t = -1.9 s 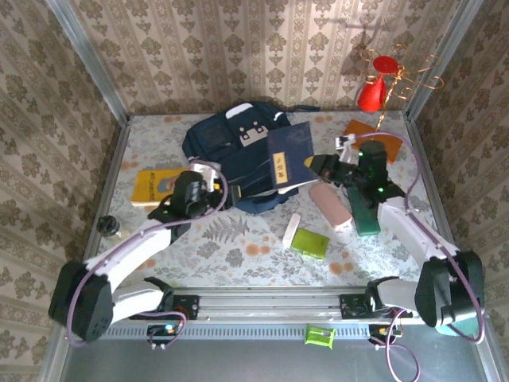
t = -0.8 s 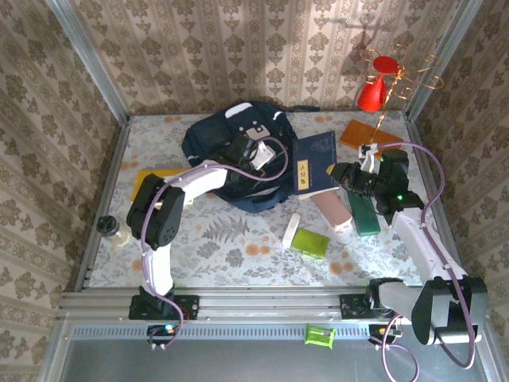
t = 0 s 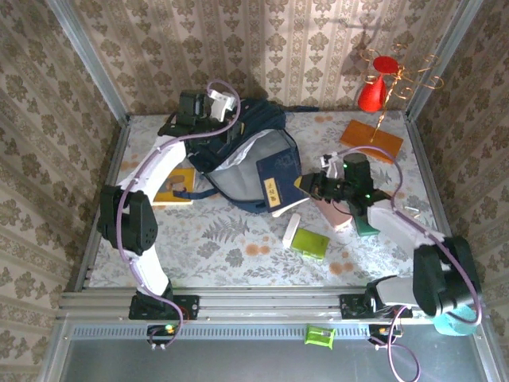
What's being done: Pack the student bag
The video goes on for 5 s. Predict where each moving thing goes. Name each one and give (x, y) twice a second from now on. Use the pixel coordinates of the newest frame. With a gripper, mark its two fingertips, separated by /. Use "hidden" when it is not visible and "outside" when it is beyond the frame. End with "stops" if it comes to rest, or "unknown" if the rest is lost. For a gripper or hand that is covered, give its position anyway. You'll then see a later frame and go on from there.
dark blue book: (283, 181) (263, 155) hidden (248, 145) hidden hidden hidden hidden hidden hidden hidden
yellow illustrated book: (164, 187) (164, 187) (164, 187) (164, 187) (164, 187) (164, 187) (164, 187) (164, 187) (165, 180) (164, 175) (164, 175)
left gripper: (243, 126)/(241, 131) (245, 124)/(243, 129) (245, 123)/(243, 127) (245, 123)/(243, 127) (262, 131)/(261, 136) (191, 163)/(193, 172) (170, 189)/(173, 196) (169, 193)/(156, 218) (165, 188)/(154, 211) (163, 189)/(154, 209) (165, 196)/(162, 209)
right gripper: (294, 182)/(297, 187) (273, 154)/(276, 158) (254, 143)/(257, 149) (251, 149)/(254, 160) (289, 151)/(285, 165) (278, 171)/(276, 186) (270, 173)/(270, 188) (270, 174)/(270, 189) (269, 175)/(268, 190) stops

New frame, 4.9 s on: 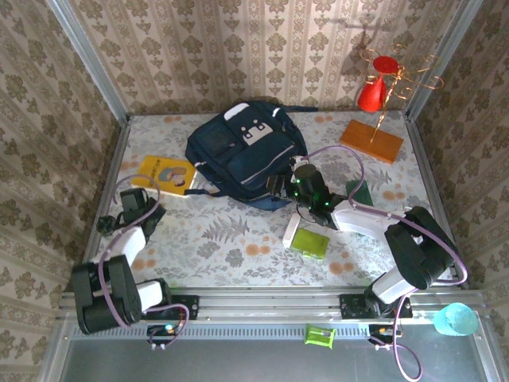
yellow illustrated book: (164, 175) (163, 175) (172, 186) (194, 211) (198, 216) (220, 221) (229, 225) (230, 226) (232, 228) (234, 228) (232, 220)
left gripper: (162, 206)/(158, 219) (177, 158)/(175, 167) (187, 175)/(188, 184) (206, 197)/(206, 207) (181, 203)/(182, 212) (203, 223)/(205, 232) (213, 218)/(214, 228) (222, 210)/(222, 221) (227, 218)/(226, 229) (226, 221)/(225, 232) (220, 205)/(218, 213)
right gripper: (269, 177)/(268, 192) (267, 180)/(266, 195) (270, 184)/(269, 199) (268, 190)/(267, 206) (227, 221)/(229, 236) (237, 218)/(239, 233) (243, 222)/(244, 236) (243, 223)/(242, 236) (247, 222)/(244, 233) (253, 220)/(251, 232) (249, 209)/(249, 221)

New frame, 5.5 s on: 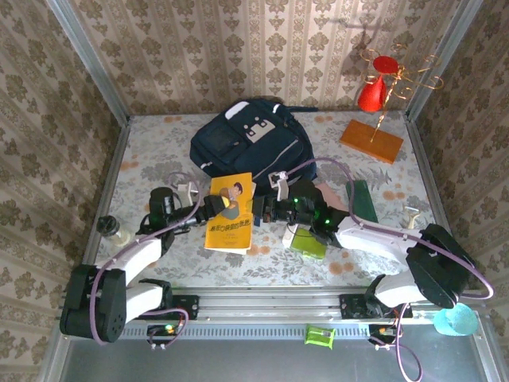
navy blue backpack: (253, 150) (253, 150) (253, 150) (253, 151) (254, 151) (253, 152) (249, 156) (244, 159) stops
yellow illustrated book: (230, 213) (236, 203) (243, 195) (280, 186) (317, 177) (336, 175) (321, 186) (295, 183) (265, 160) (252, 150) (247, 151)
left gripper: (228, 201)/(225, 209) (228, 200)/(226, 206) (235, 192)/(231, 198) (253, 183)/(249, 189) (271, 174)/(268, 180) (282, 165)/(279, 171) (263, 156)/(261, 161) (253, 145)/(252, 150) (252, 138)/(251, 142) (249, 140)/(248, 145) (245, 147)/(243, 151)
right gripper: (251, 201)/(252, 215) (258, 196)/(260, 208) (257, 192)/(258, 197) (290, 185)/(292, 191) (323, 179)/(325, 185) (340, 178)/(342, 184) (328, 187)/(331, 192) (304, 182)/(306, 188) (273, 164)/(276, 170) (272, 154)/(273, 163) (290, 153)/(287, 166)

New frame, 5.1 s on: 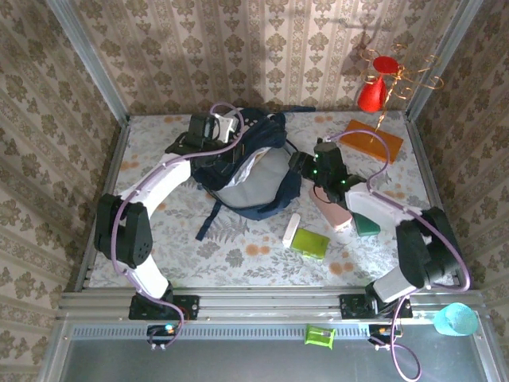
left gripper: (244, 148)/(243, 153) (245, 163)/(243, 168) (247, 165)/(242, 177) (226, 171)/(221, 185) (206, 177)/(201, 194) (206, 184)/(204, 191) (213, 187)/(211, 193) (216, 186)/(215, 192) stops
right gripper: (293, 153)/(289, 166) (287, 147)/(285, 161) (302, 141)/(301, 153) (283, 163)/(284, 176) (264, 185)/(267, 199) (264, 188)/(268, 204) (249, 199)/(255, 214) (225, 218)/(232, 234) (212, 213)/(218, 229) (215, 206)/(218, 217) (223, 207)/(225, 215)

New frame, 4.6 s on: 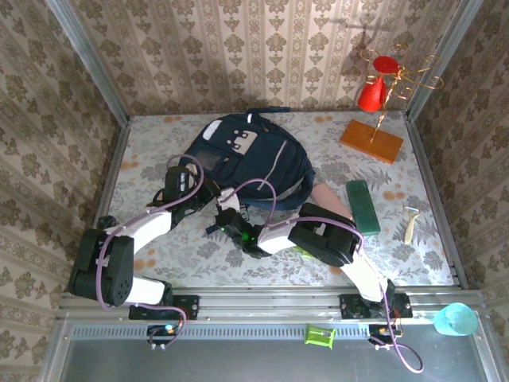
navy blue backpack: (247, 161) (249, 161) (250, 162) (246, 163) (241, 164) (236, 166) (234, 166) (233, 165) (231, 165) (231, 168) (232, 171)
left gripper: (218, 185)/(216, 191) (219, 187)/(218, 193) (219, 189)/(217, 195) (211, 189)/(210, 196) (205, 187)/(204, 194) (209, 183)/(207, 192) (241, 195)/(238, 207) (252, 211)/(246, 219) (246, 198)/(242, 205) (244, 198)/(240, 206) (249, 203)/(244, 212)
right gripper: (216, 205)/(218, 215) (225, 207)/(227, 215) (236, 209)/(237, 217) (252, 212)/(254, 226) (263, 212)/(266, 232) (264, 209)/(268, 231) (264, 208)/(269, 229) (266, 204)/(271, 225) (272, 196)/(276, 217) (278, 194)/(282, 215) (282, 194)/(286, 215)

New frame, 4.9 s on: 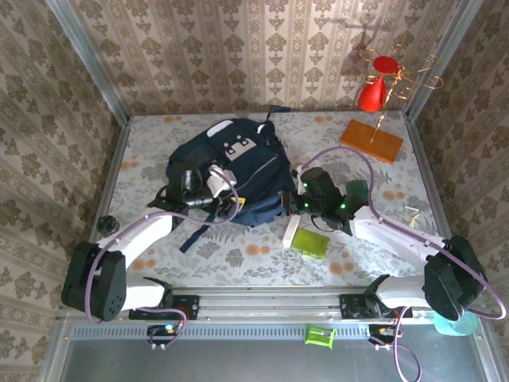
left gripper: (244, 201)/(239, 210) (263, 208)/(258, 215) (261, 201)/(258, 207) (265, 202)/(261, 209) (266, 200)/(261, 207) (260, 194)/(257, 200) (257, 192)/(254, 198) (253, 191)/(250, 197) (247, 189)/(244, 195) (234, 189)/(231, 195) (223, 187)/(221, 193)
right gripper: (283, 193)/(287, 214) (278, 196)/(283, 218) (277, 195)/(282, 218) (277, 193)/(282, 216) (276, 192)/(282, 217) (274, 193)/(280, 220) (272, 190)/(279, 219) (270, 189)/(278, 218) (278, 186)/(282, 213) (285, 176)/(287, 199) (286, 165)/(287, 184)

